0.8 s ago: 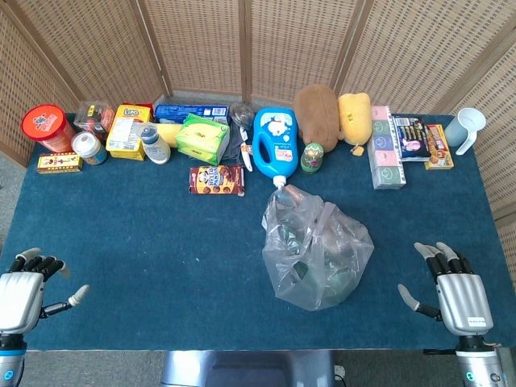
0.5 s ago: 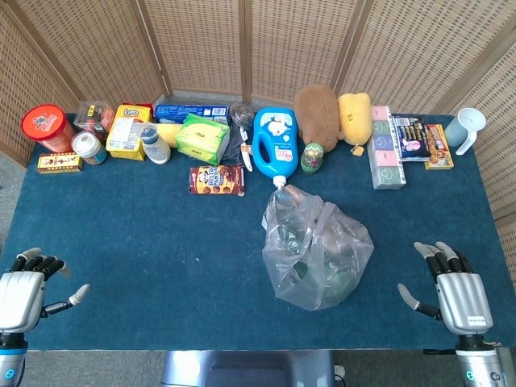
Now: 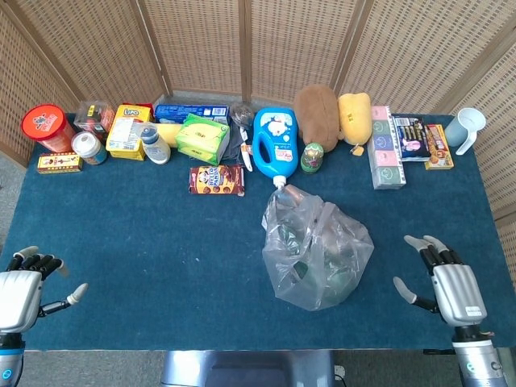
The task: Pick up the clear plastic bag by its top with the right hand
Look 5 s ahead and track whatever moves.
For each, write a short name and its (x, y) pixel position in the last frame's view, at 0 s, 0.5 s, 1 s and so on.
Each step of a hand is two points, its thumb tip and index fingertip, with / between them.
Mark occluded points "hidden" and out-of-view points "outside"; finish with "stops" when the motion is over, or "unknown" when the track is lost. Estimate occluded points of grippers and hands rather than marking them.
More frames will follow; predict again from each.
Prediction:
clear plastic bag: (316, 248) (316, 248) (316, 248) (315, 248) (313, 247) (310, 246) (309, 246) (309, 244) (309, 237) (311, 228) (310, 229)
left robot hand: (86, 285)/(66, 275) (87, 281)/(67, 271) (86, 279)/(66, 270) (82, 280)/(62, 271) (78, 280)/(59, 272) (77, 280)/(59, 273) (77, 280)/(59, 274) stops
right robot hand: (395, 279)/(405, 238) (384, 260)/(378, 235) (355, 254)/(351, 233) (326, 251)/(322, 231) (306, 237)/(299, 225) (286, 232)/(283, 219) (273, 229)/(274, 213) (266, 218)/(272, 206) (262, 194)/(274, 186) (269, 175)/(284, 167) (263, 182)/(285, 168)

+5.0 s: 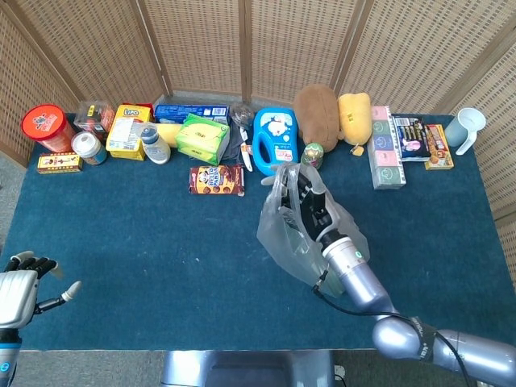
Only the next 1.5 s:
clear plastic bag: (310, 229) (312, 227) (318, 225) (323, 226)
right robot hand: (263, 182)/(285, 168) (281, 179)/(292, 167) (305, 174)/(313, 163) (323, 167)/(332, 156)

